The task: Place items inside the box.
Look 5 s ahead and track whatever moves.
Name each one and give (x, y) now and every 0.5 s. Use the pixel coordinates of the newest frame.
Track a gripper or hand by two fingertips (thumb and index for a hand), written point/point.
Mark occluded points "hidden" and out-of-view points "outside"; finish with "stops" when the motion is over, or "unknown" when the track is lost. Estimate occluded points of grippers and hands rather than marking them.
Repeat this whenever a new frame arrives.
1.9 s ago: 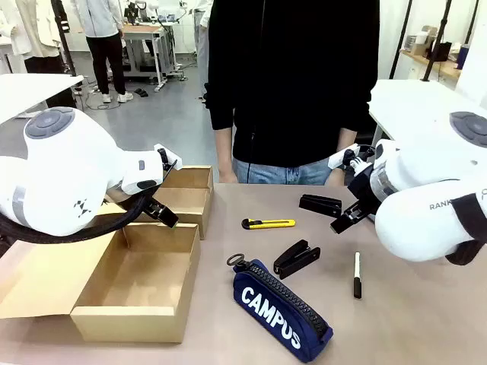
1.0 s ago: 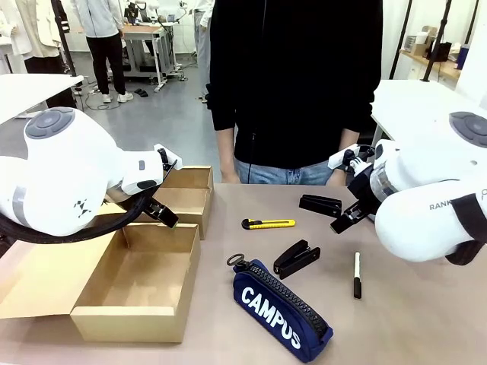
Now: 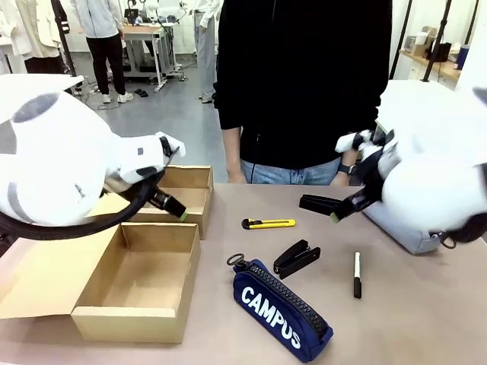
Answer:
light grey pencil case: (403, 221) (403, 221) (403, 221) (403, 221) (403, 218) (402, 211) (400, 204) (369, 191) (292, 168) (216, 156) (164, 183)
hand on the left: (245, 193)/(239, 204) (246, 193)/(240, 204) (246, 193)/(240, 204) (245, 193)/(239, 203) (244, 192)/(238, 203) (244, 191)/(238, 202) (244, 190)/(238, 201) (238, 180)/(230, 191) (222, 156)/(210, 168) (201, 143)/(185, 151) (171, 170)/(152, 163)
hand on the right: (330, 195)/(335, 207) (331, 195)/(336, 207) (330, 194)/(334, 205) (325, 187)/(329, 199) (333, 185)/(338, 196) (360, 188)/(370, 200) (387, 192)/(402, 204) (382, 181)/(398, 194) (330, 148)/(338, 160) (294, 134)/(296, 145) (317, 184)/(323, 193)
robot's left gripper: (184, 217)/(159, 202) (127, 177)/(118, 182) outside outside/(8, 175) outside stops
robot's right gripper: (361, 204)/(333, 216) (452, 182)/(434, 159) outside outside outside outside outside outside outside (413, 255)/(390, 246) (412, 257)/(389, 251)

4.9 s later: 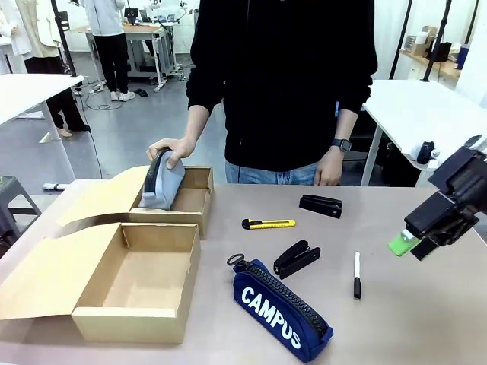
light grey pencil case: (163, 181) (170, 192) stops
navy CAMPUS pencil case: (282, 309) (282, 309) (282, 309) (282, 309) (282, 309) (282, 309) (282, 309) (282, 309) (282, 309) (321, 314) (369, 320)
hand on the left: (169, 167)/(151, 158) (177, 183)/(156, 185) (182, 194)/(160, 198) (181, 170)/(152, 180) (203, 184)/(193, 195) (208, 189)/(202, 200) (208, 190)/(202, 201) (217, 191)/(210, 202) (227, 192)/(221, 203) (232, 190)/(226, 201) (235, 186)/(229, 197)
hand on the right: (317, 182)/(323, 192) (320, 189)/(325, 200) outside outside outside outside outside outside (320, 172)/(326, 185) (315, 178)/(325, 193) (309, 187)/(324, 202)
robot's right gripper: (412, 256)/(390, 250) (349, 266)/(318, 270) (303, 278)/(257, 272) (299, 278)/(252, 274) (309, 287)/(268, 306) (297, 278)/(270, 308) (296, 284)/(267, 310) (291, 299)/(270, 318) (285, 302)/(272, 314) (279, 307)/(277, 309) (323, 325)/(321, 326)

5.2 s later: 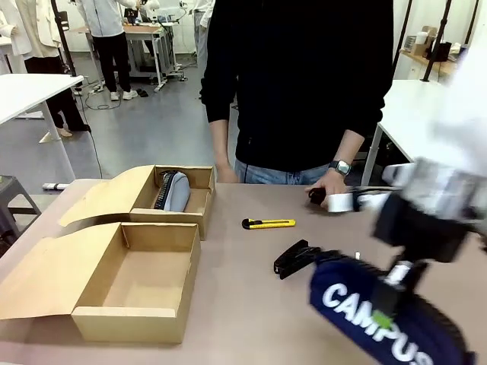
navy CAMPUS pencil case: (389, 322) (410, 297) (386, 284) (300, 254) (201, 233) (175, 232) (148, 236) (127, 255) (130, 254) (134, 264) (140, 266)
black stapler: (323, 198) (295, 173) (238, 163) (192, 170) hidden hidden hidden (196, 198) stops
hand on the left: (237, 185)/(231, 196) (270, 163)/(264, 175) (246, 162)/(233, 172) (202, 180)/(183, 182) (206, 188)/(190, 193) (214, 188)/(203, 196) (220, 188)/(213, 198) outside (225, 185)/(218, 195) (246, 188)/(238, 191) (269, 213)/(271, 224)
hand on the right: (307, 190)/(323, 206) (298, 165)/(303, 182) (291, 153)/(291, 172) (314, 180)/(319, 190) (324, 192)/(329, 203) (317, 193)/(322, 204) (311, 194)/(317, 205) (312, 194)/(317, 206) (313, 195)/(318, 206) (318, 196)/(323, 208) (330, 198)/(334, 209)
robot's right gripper: (377, 319)/(375, 321) (399, 305)/(397, 306) (374, 283)/(372, 283) (312, 253)/(309, 252) (181, 228)/(177, 226) (180, 227)/(176, 225) (143, 225)/(139, 224) (125, 248)/(121, 247) (131, 242)/(128, 242) (135, 262)/(132, 262) (139, 267)/(134, 266)

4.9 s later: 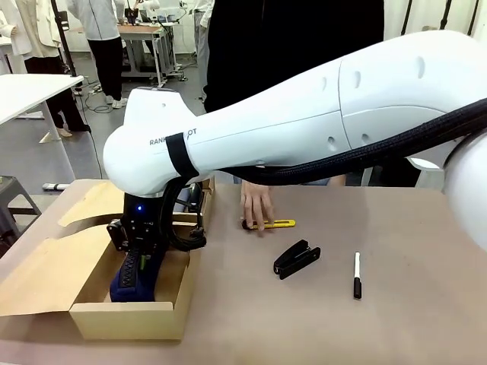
yellow utility knife: (269, 224) (272, 214) (240, 208) (209, 203) (184, 199) stops
white marker with black cap: (357, 275) (357, 275) (357, 275) (357, 275) (357, 275) (357, 275) (357, 275) (357, 275) (357, 275) (354, 271) (342, 240)
hand on the left: (269, 214)/(271, 226) (269, 208)/(270, 218) (243, 199)/(240, 207) (217, 190)/(209, 196) (201, 180)/(190, 185) (222, 166)/(213, 174) (230, 164)/(223, 174) (220, 180)/(213, 191) (224, 190)/(218, 201) (234, 189)/(228, 200) (234, 184)/(229, 195)
hand on the right: (327, 198)/(332, 209) (340, 198)/(345, 209) (337, 197)/(341, 208) (333, 196)/(338, 207) (330, 195)/(334, 207) (327, 195)/(331, 206) (323, 194)/(328, 206) (317, 193)/(323, 204) (327, 232)/(336, 249) (340, 268)/(348, 290) (334, 236)/(335, 256)
robot's right gripper: (139, 267)/(136, 266) (156, 268)/(120, 262) (154, 268)/(119, 262) (148, 255)/(99, 250) (168, 274)/(108, 272) (199, 269)/(143, 265) (282, 199)/(249, 167) (417, 182)/(431, 130) (436, 225)/(461, 190) (426, 224)/(447, 190) (421, 231)/(439, 197)

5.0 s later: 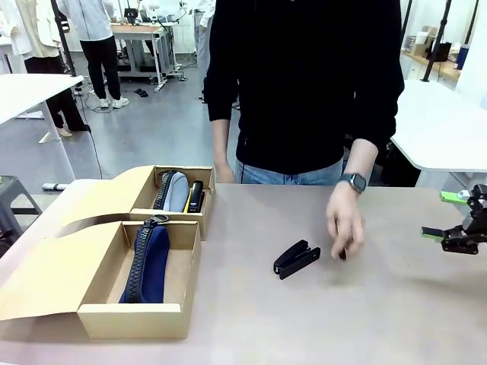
white marker with black cap: (342, 240) (281, 213) (220, 187) (185, 182) (186, 198) stops
hand on the left: (234, 184)/(229, 195) (217, 181)/(214, 190) (199, 178)/(199, 185) (192, 179)/(187, 184) (200, 182)/(187, 185) (205, 185)/(196, 193) (210, 188)/(203, 199) (211, 189)/(204, 200) (211, 189)/(204, 200) (211, 186)/(203, 196) (210, 178)/(200, 186)
hand on the right: (334, 236)/(335, 256) (328, 214)/(330, 229) (322, 191)/(325, 202) (320, 183)/(324, 192) (320, 190)/(325, 202) outside outside outside outside outside outside
robot's right gripper: (421, 231)/(439, 197) (477, 227)/outside (421, 237)/(435, 204) (328, 245)/(324, 235) (331, 244)/(330, 230) (309, 232)/(286, 224) (335, 229)/(299, 239) (332, 224)/(295, 232) (333, 226)/(296, 234) (314, 226)/(299, 251) (304, 234)/(321, 264)

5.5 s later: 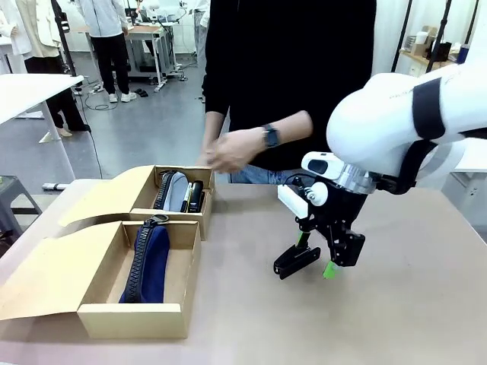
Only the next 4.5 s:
cardboard box with lid: (145, 200) (143, 199) (149, 197) (165, 194) (172, 196) (172, 201) stops
hand on the left: (209, 170)/(198, 176) (163, 153)/(160, 164) (148, 141)/(148, 153) (179, 136)/(172, 141) (201, 149)/(193, 151) (214, 170)/(208, 172) (213, 178)/(207, 185) (212, 186)/(205, 196) (208, 190)/(201, 201) (209, 190)/(202, 201)
hand on the right: (208, 151)/(206, 163) (146, 170)/(142, 193) (124, 178)/(120, 204) (163, 169)/(161, 186) (188, 181)/(189, 192) (212, 201)/(215, 210) (267, 194)/(271, 204) (311, 189)/(316, 200) outside outside
robot's right gripper: (298, 247)/(323, 274) (304, 235)/(322, 263) (368, 215)/(375, 246) (378, 212)/(383, 241) (375, 213)/(380, 242) (363, 218)/(370, 248) (340, 232)/(352, 266) (335, 228)/(348, 263) (290, 231)/(308, 262) (283, 245)/(303, 271)

